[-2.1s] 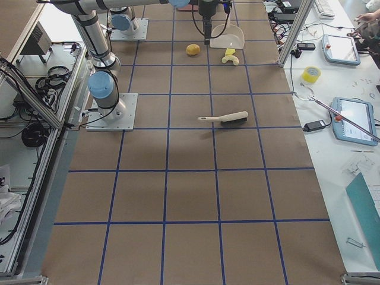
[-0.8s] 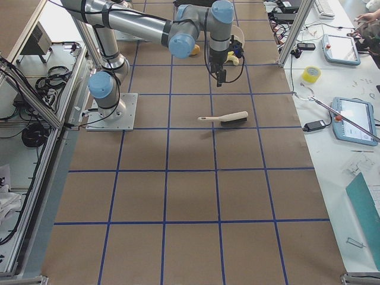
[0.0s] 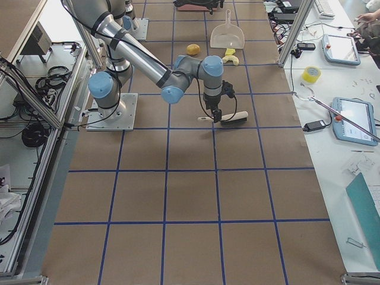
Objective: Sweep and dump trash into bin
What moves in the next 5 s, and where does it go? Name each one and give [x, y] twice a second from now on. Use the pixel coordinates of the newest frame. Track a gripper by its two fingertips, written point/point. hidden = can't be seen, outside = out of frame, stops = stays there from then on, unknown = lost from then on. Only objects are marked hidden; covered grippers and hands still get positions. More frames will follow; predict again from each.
cream hand brush with black bristles: [227, 119] [227, 119] [227, 119] [228, 118] [228, 116] [227, 110] [225, 90] [223, 70] [225, 66] [226, 62] [225, 57]
robot's left gripper: [220, 9]/[211, 15] [230, 13]/[218, 16] [234, 19]/[222, 20] [233, 21]/[221, 21] [231, 22]/[224, 23] [230, 22]/[226, 23] [230, 22]/[226, 22] [227, 23]/[223, 23] stops
robot's right gripper: [209, 110]/[216, 122] [207, 112]/[214, 124] [205, 114]/[212, 125] [206, 118]/[210, 125] [207, 120]/[209, 123] [209, 107]/[210, 111] [208, 80]/[209, 83] [204, 65]/[204, 68] [207, 58]/[207, 61] [208, 57]/[208, 60] [208, 55]/[208, 58]

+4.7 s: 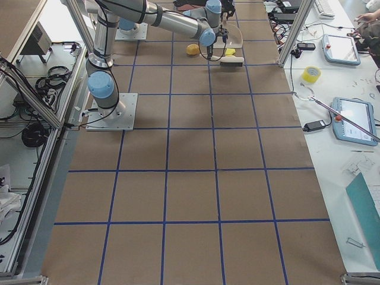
cream hand brush with black bristles: [227, 61] [224, 54] [221, 48] [219, 44] [217, 41] [210, 44] [198, 50] [186, 55] [187, 51] [188, 46] [189, 42]
beige dustpan: [227, 35] [226, 35] [226, 35] [226, 35] [226, 35] [220, 34] [211, 33] [202, 32] [199, 33] [196, 34] [193, 34]
orange potato-like lump: [193, 49] [193, 49] [193, 49] [193, 49] [193, 49] [193, 49] [193, 49] [193, 49] [193, 46] [194, 42] [194, 39]
yellow sponge piece: [230, 52] [230, 47] [230, 42] [230, 38] [229, 35] [224, 34] [215, 33] [206, 33] [204, 32] [201, 32] [198, 32]
pale curved peel piece: [230, 58] [228, 52] [226, 45] [224, 41] [223, 39] [217, 38] [209, 38] [201, 39] [197, 38] [194, 38] [191, 37]
robot's left gripper: [226, 23]/[222, 23] [226, 22]/[221, 22] [226, 22]/[221, 22] [226, 22]/[221, 22] [226, 22]/[222, 22] [225, 20]/[221, 20] [214, 18]/[209, 17] [204, 17]/[200, 17] [199, 19]/[194, 18] [196, 20]/[192, 20] [196, 21]/[192, 20]
robot's right gripper: [208, 57]/[209, 60] [208, 52]/[208, 55] [204, 44]/[203, 47] [202, 35]/[202, 38] [199, 33]/[199, 36] [195, 35]/[194, 38] [179, 45]/[179, 47] [167, 48]/[166, 50] [166, 47]/[165, 50] [170, 43]/[169, 45] [172, 35]/[171, 38]

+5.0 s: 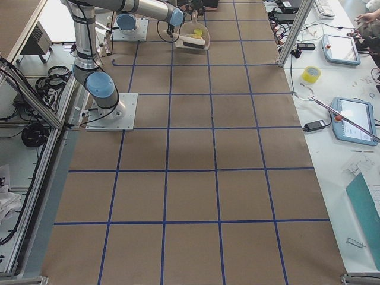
cream hand brush with black bristles: [189, 42] [190, 43] [190, 44] [190, 45] [191, 45] [195, 47] [199, 49] [205, 53] [208, 55] [212, 62] [221, 77]
beige dustpan: [193, 34] [193, 35] [194, 35] [194, 36] [195, 36] [196, 36] [198, 36] [200, 37] [204, 36] [208, 32] [215, 21]
orange potato-like lump: [194, 39] [194, 39] [195, 39] [195, 40] [195, 40] [197, 41] [198, 41] [201, 43] [205, 43] [211, 38] [218, 24]
yellow sponge piece: [198, 32] [198, 33] [199, 33] [199, 34] [200, 34] [201, 34] [202, 35] [204, 35] [207, 35] [211, 30] [216, 19]
pale curved peel piece: [191, 37] [191, 38] [191, 38] [191, 39] [192, 39] [193, 39] [195, 40] [197, 40] [200, 40] [204, 36] [210, 24]
robot's left gripper: [196, 21]/[192, 20] [197, 21]/[193, 21] [197, 22]/[193, 22] [197, 22]/[193, 22] [198, 23]/[193, 22] [199, 23]/[194, 22] [200, 24]/[196, 23] [202, 24]/[197, 24] [204, 24]/[200, 24] [206, 23]/[202, 24] [212, 17]/[207, 18]
robot's right gripper: [172, 35]/[171, 38] [171, 33]/[170, 35] [172, 37]/[171, 40] [173, 40]/[172, 43] [174, 40]/[173, 43] [177, 43]/[176, 46] [181, 46]/[181, 48] [187, 50]/[187, 52] [189, 53]/[189, 55] [191, 55]/[191, 57] [199, 66]/[200, 68]

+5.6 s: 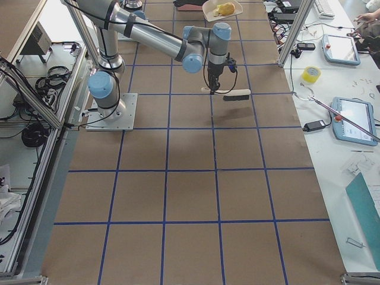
cream hand brush with black bristles: [231, 94] [238, 112] [237, 117] [235, 117] [234, 116] [232, 116] [229, 116] stops
beige dustpan: [222, 8] [210, 1] hidden hidden hidden hidden hidden hidden hidden hidden hidden
robot's left gripper: [214, 4]/[210, 5] outside outside outside outside outside outside outside outside stops
robot's right gripper: [210, 90]/[211, 93] [217, 110]/[218, 113] [216, 114]/[216, 118] [214, 111]/[214, 114] [211, 111]/[212, 114] [211, 111]/[212, 115] [211, 111]/[212, 115] [211, 109]/[212, 117] [214, 106]/[215, 116] [218, 102]/[219, 114] [223, 95]/[224, 109]

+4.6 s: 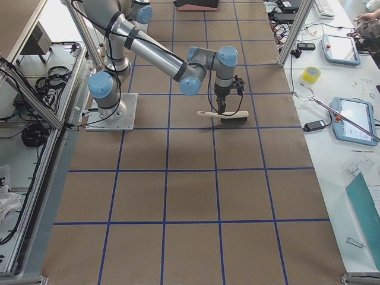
beige dustpan: hidden hidden hidden hidden hidden hidden [227, 9] [229, 19] [230, 28] [228, 31] [226, 34]
robot's left gripper: outside outside outside outside outside outside outside [231, 8]/[226, 8] [229, 18]/[225, 18] [227, 22]/[222, 22] [226, 23]/[222, 22]
robot's right gripper: [219, 101]/[220, 114] [223, 92]/[225, 106] [221, 65]/[222, 78] [216, 51]/[216, 63] [211, 41]/[211, 54] [209, 38]/[209, 50] [208, 41]/[209, 52] [207, 43]/[209, 54] stops

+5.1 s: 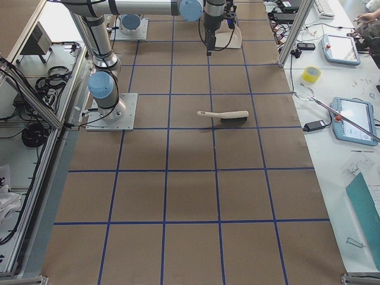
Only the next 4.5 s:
robot's left gripper: [226, 23]/[222, 22] [225, 24]/[221, 23] [229, 21]/[217, 19] [226, 9]/[215, 9] outside outside outside outside outside outside

